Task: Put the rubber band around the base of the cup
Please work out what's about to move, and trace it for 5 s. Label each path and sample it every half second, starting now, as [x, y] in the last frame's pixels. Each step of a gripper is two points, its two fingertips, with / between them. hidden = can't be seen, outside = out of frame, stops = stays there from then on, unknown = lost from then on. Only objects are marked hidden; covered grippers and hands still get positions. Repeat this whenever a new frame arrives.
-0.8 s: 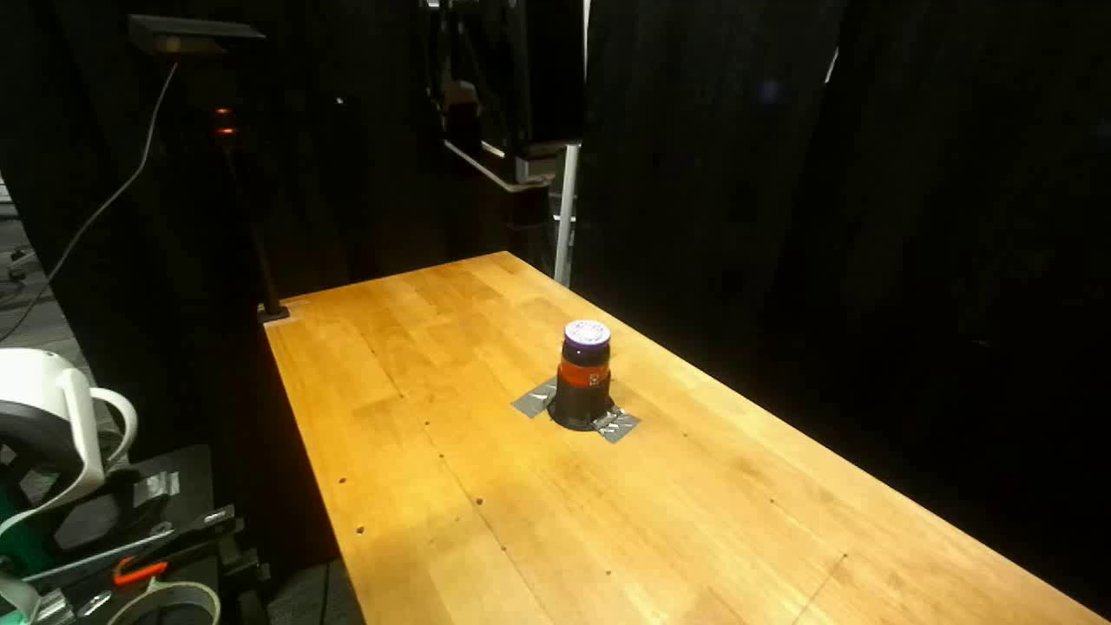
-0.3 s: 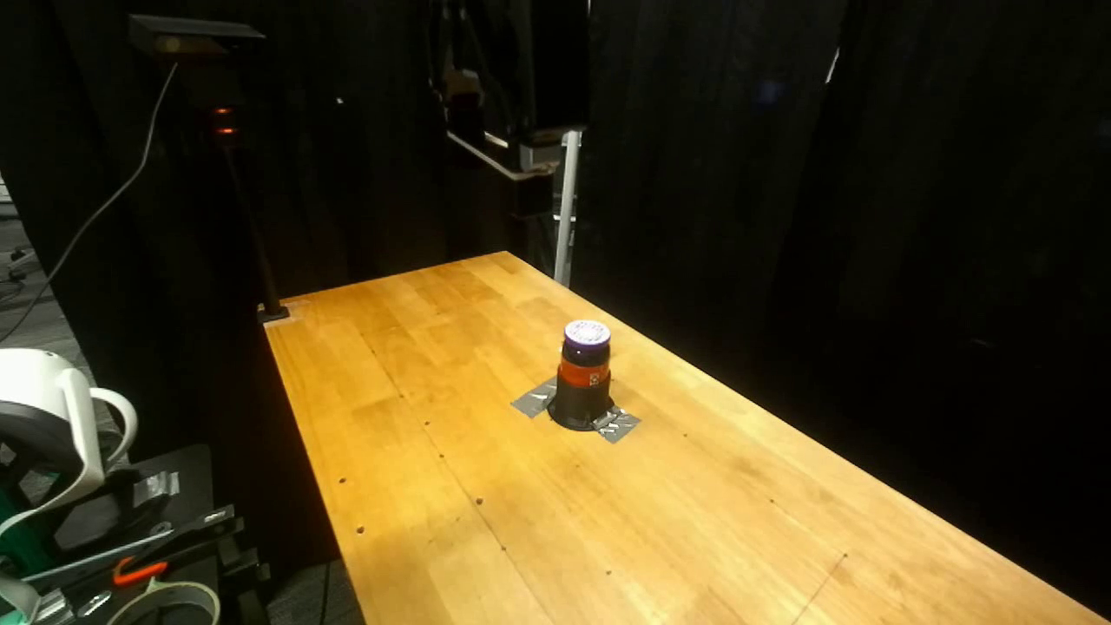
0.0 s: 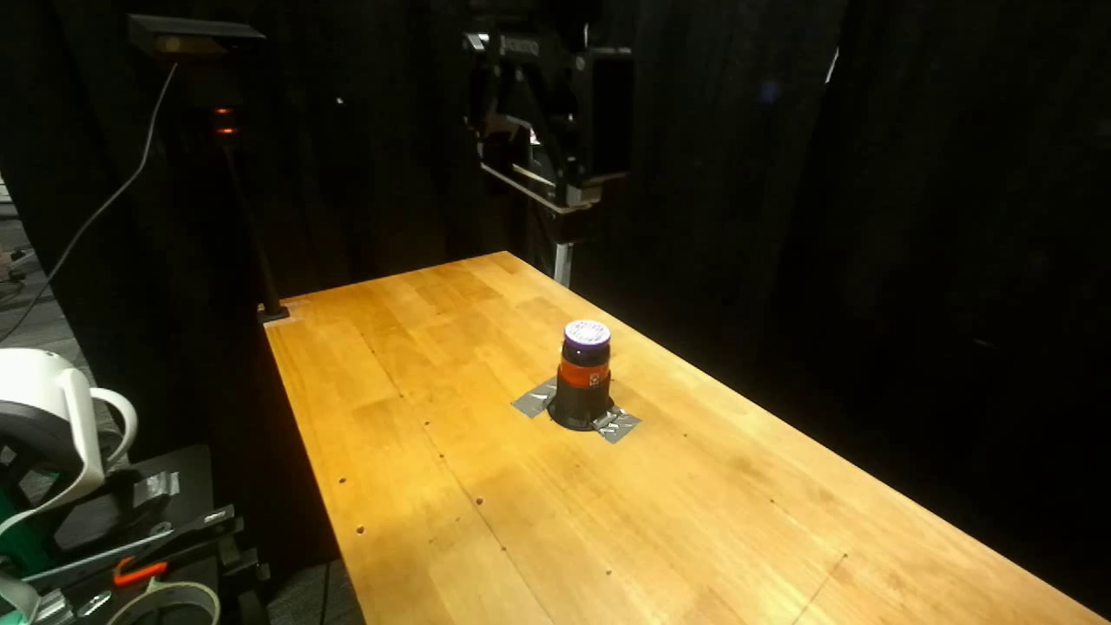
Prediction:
rubber band: [535, 187] [618, 248] [644, 296] [641, 317] [625, 325] [611, 326] [596, 326] [585, 327] [586, 328] [586, 329] [585, 339]
gripper: [569, 241]/[501, 200] [645, 288]/[580, 253] [669, 329]/[614, 297] [664, 345]/[615, 313] [643, 351]/[599, 319] [615, 358]/[571, 327] [611, 356]/[564, 331] [607, 356]/[557, 336] [614, 349]/[564, 330] [615, 347]/[565, 328] [604, 369]/[554, 348]

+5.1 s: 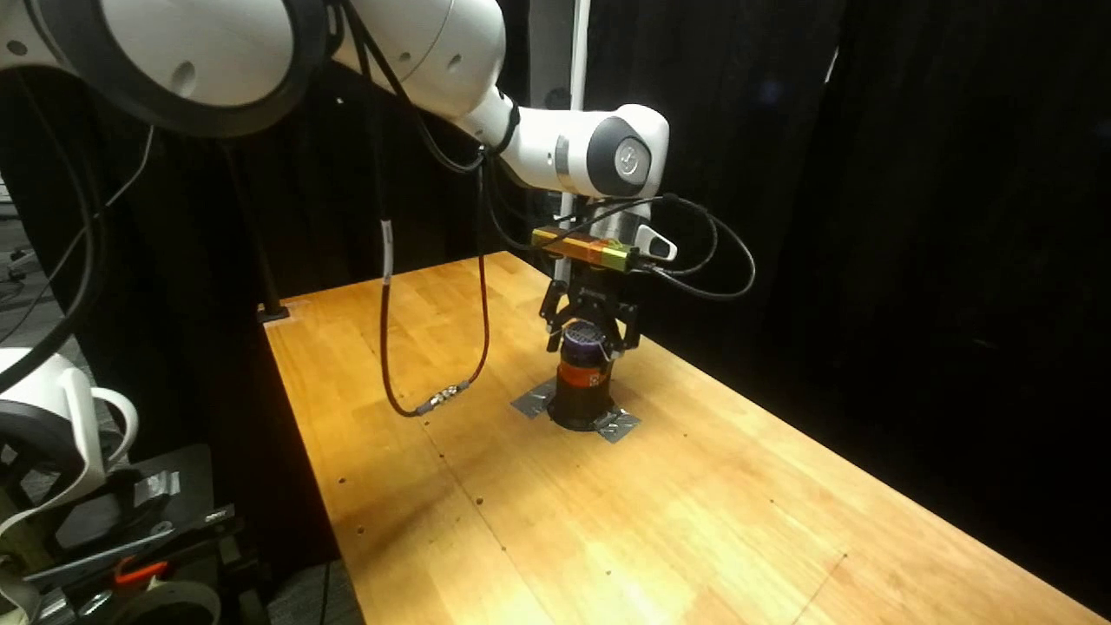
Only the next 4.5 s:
rubber band: [583, 345] [586, 345] [569, 356] [567, 368] [571, 364] [570, 370] [572, 379] [579, 383] stops
gripper: [604, 373]/[554, 352] [612, 365]/[564, 345] [590, 382]/[541, 358] [577, 387]/[549, 376] [535, 392]/[531, 391] [521, 385]/[514, 383] [527, 384]/[520, 383] [542, 371]/[534, 372] [600, 356]/[555, 360] [689, 397]/[605, 395]

